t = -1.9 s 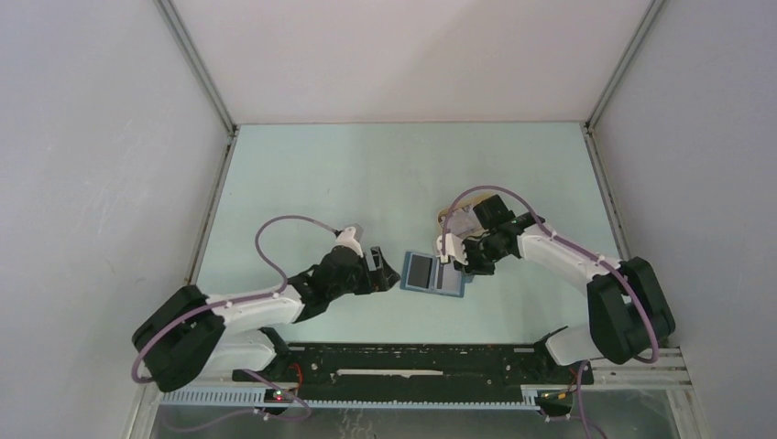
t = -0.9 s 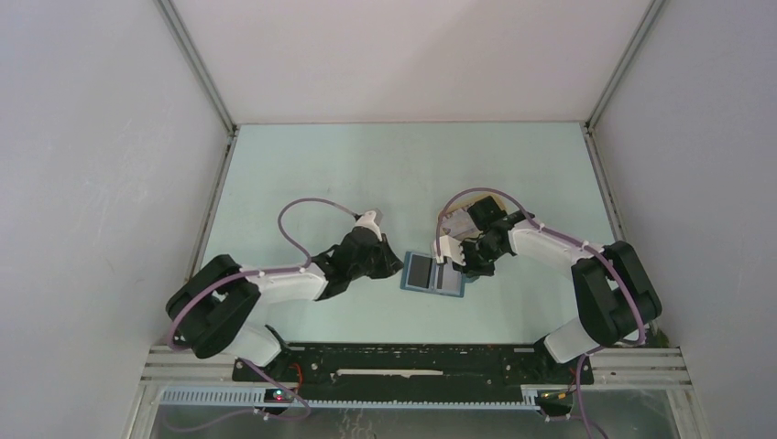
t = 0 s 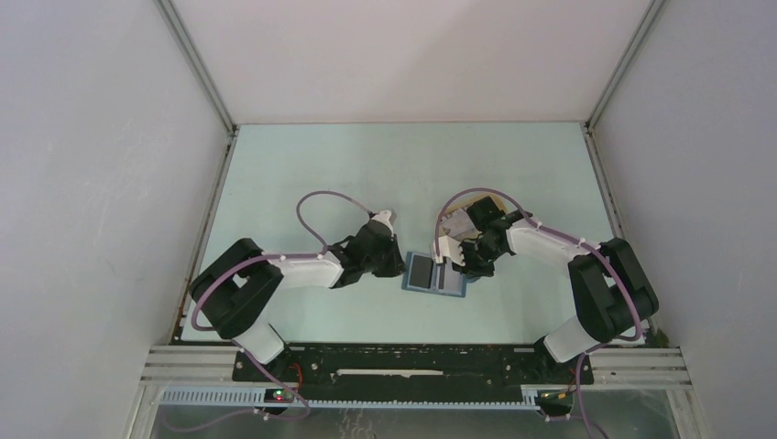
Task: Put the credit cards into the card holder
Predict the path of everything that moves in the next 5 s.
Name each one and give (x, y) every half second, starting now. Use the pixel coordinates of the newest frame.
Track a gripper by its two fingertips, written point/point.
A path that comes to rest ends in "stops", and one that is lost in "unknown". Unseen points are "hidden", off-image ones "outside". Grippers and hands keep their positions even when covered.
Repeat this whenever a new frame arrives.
robot's left gripper: (405, 268)/(405, 268) (411, 273)/(411, 273) (412, 277)/(415, 277) (423, 274)/(428, 275) (427, 275)/(434, 276) (425, 270)/(436, 271) (407, 269)/(421, 269) (411, 269)/(424, 269) (411, 272)/(424, 272) (409, 273)/(420, 273) (390, 260)/(410, 261)

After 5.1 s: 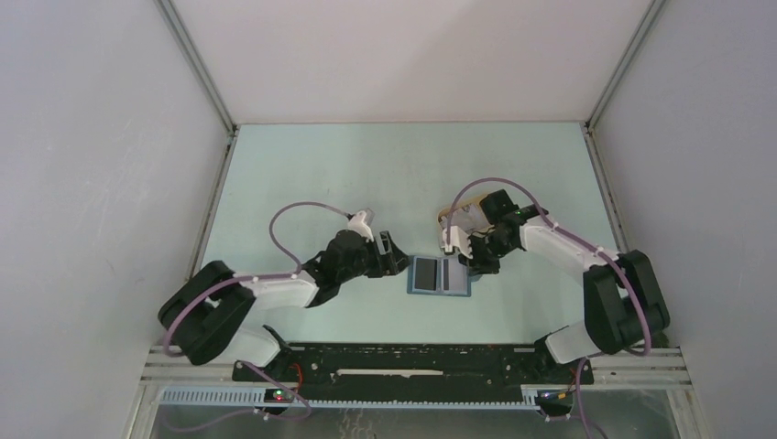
blue card holder: (438, 275) (438, 275) (439, 276) (444, 279) (449, 280) (454, 280) stops
robot's left gripper: (392, 262)/(411, 260) (404, 266)/(421, 261) (410, 258)/(425, 254) (419, 267)/(427, 263) (432, 273)/(440, 269) (445, 267)/(454, 263) (453, 268)/(460, 265) (455, 270)/(458, 269) (452, 264)/(457, 265) (433, 265)/(445, 268) (428, 267)/(442, 270)
robot's right gripper: (468, 275)/(468, 275) (471, 281)/(471, 281) (471, 281)/(471, 281) (472, 282)/(472, 282) (469, 282)/(469, 282) (474, 269)/(474, 264) (484, 253)/(486, 242) (467, 286)/(467, 286) (470, 285)/(470, 285) (475, 282)/(475, 282) (478, 275)/(478, 273)

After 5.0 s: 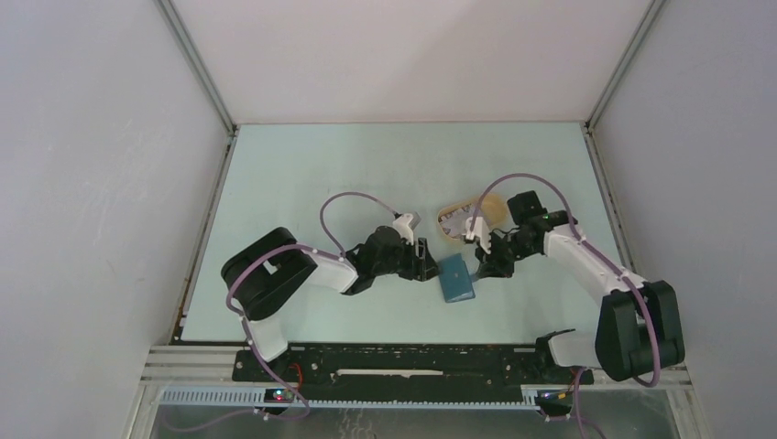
robot's right gripper: (478, 276)/(478, 276) (481, 272)/(486, 265) (482, 269)/(484, 267) (481, 271)/(484, 270) (481, 271)/(482, 271) (482, 270)/(482, 270) (476, 270)/(476, 270) (469, 275)/(469, 275) (464, 281)/(464, 281) stops

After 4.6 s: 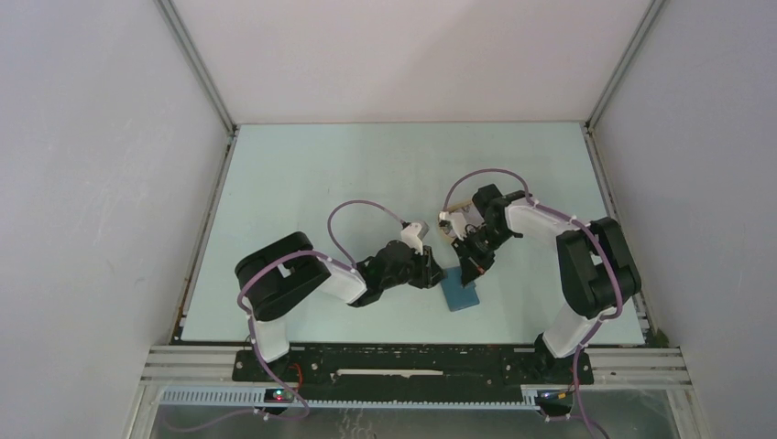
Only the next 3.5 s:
robot's left gripper: (441, 273)/(446, 274) (440, 273)/(446, 274) (441, 273)/(446, 274) (440, 273)/(445, 275) (433, 264)/(447, 269) (390, 223)/(418, 237) (338, 211)/(367, 227) (329, 219)/(359, 235)
robot's right gripper: (462, 284)/(462, 284) (461, 286)/(461, 286) (460, 286)/(460, 286) (459, 288)/(459, 288) (459, 276)/(464, 268) (502, 230)/(527, 207) (519, 200)/(554, 182) (520, 209)/(555, 191)

